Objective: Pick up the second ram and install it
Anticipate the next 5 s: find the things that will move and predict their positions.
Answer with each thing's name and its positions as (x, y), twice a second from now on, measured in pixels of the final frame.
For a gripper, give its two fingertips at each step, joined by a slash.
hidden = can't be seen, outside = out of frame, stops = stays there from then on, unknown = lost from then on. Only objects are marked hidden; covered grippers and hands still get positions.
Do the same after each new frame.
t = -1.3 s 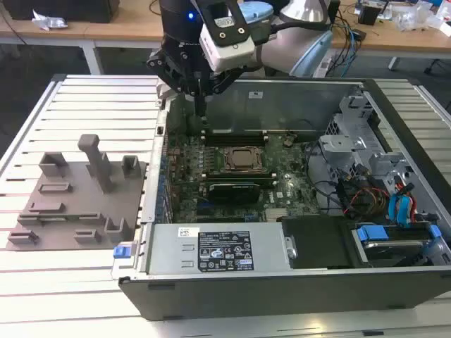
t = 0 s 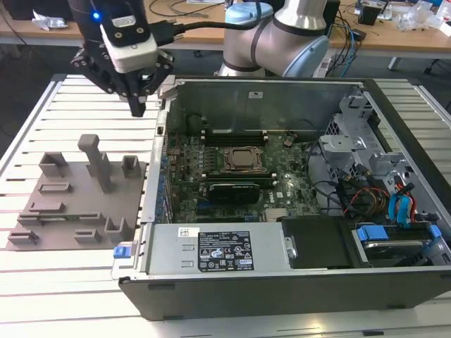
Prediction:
gripper: (140, 114)/(140, 114) (118, 116)/(117, 115) (93, 119)/(93, 119) (74, 127)/(74, 127) (66, 138)/(65, 138) (61, 146)/(60, 146) (55, 156)/(55, 156) (52, 170)/(52, 170) (49, 170)/(49, 170) stops

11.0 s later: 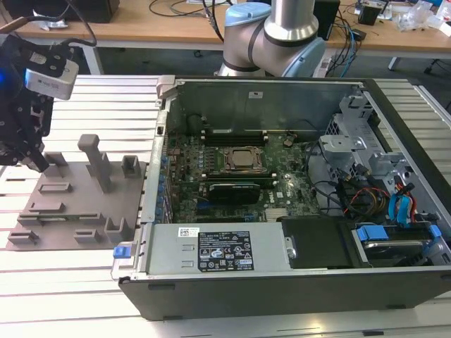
gripper: (46, 167)/(46, 167) (46, 167)/(45, 167) (45, 168)/(45, 168) (44, 170)/(44, 170) (44, 170)/(44, 170) (49, 163)/(39, 177) (52, 171)/(43, 185) (55, 176)/(47, 190) (56, 178)/(48, 192) (58, 181)/(50, 194) (60, 183)/(52, 197)

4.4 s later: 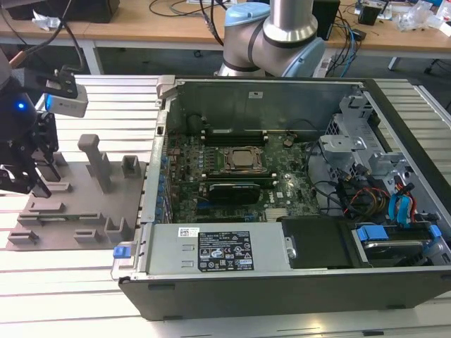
gripper: (58, 180)/(50, 194) (59, 183)/(52, 196) (61, 185)/(53, 198) (63, 188)/(56, 202) (63, 192)/(56, 205) (61, 195)/(54, 208) (62, 199)/(56, 212) (65, 199)/(60, 211) (68, 197)/(63, 209) stops

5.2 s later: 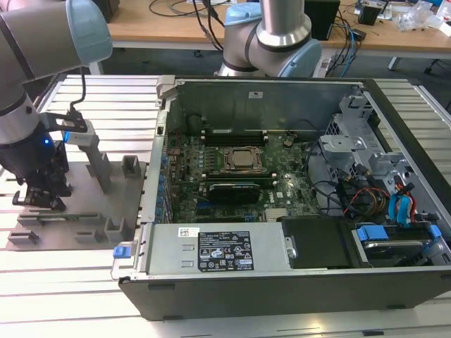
green RAM stick: (60, 218) (60, 218) (60, 218) (60, 218) (60, 218) (60, 218) (60, 218) (55, 211) (50, 204) (46, 198) (41, 191)
gripper: (67, 195)/(62, 207) (65, 202)/(60, 214) (65, 209)/(60, 221) (64, 212)/(61, 219) (63, 215)/(63, 216) (63, 215)/(63, 216) (63, 215)/(63, 216) (59, 209)/(58, 210) (52, 199)/(51, 200) (48, 194)/(47, 195) (42, 186)/(42, 187)

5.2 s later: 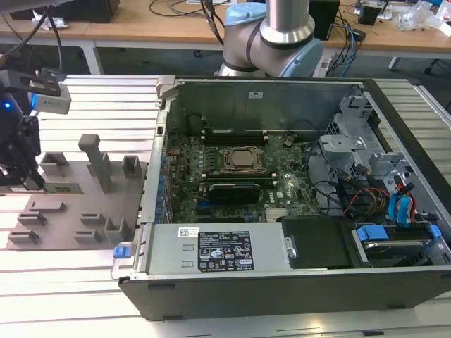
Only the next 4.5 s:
green RAM stick: (39, 188) (33, 179) (27, 171) (22, 162) (13, 151) (6, 143) (2, 134) (10, 129) (26, 126) (61, 126)
gripper: (41, 184)/(40, 185) (34, 175)/(34, 176) (29, 167)/(28, 168) (22, 159)/(22, 160) (16, 149)/(15, 151) (8, 139)/(7, 140) (1, 129)/(0, 130) (2, 122)/(1, 124) (26, 122)/(25, 124) (66, 122)/(66, 124)

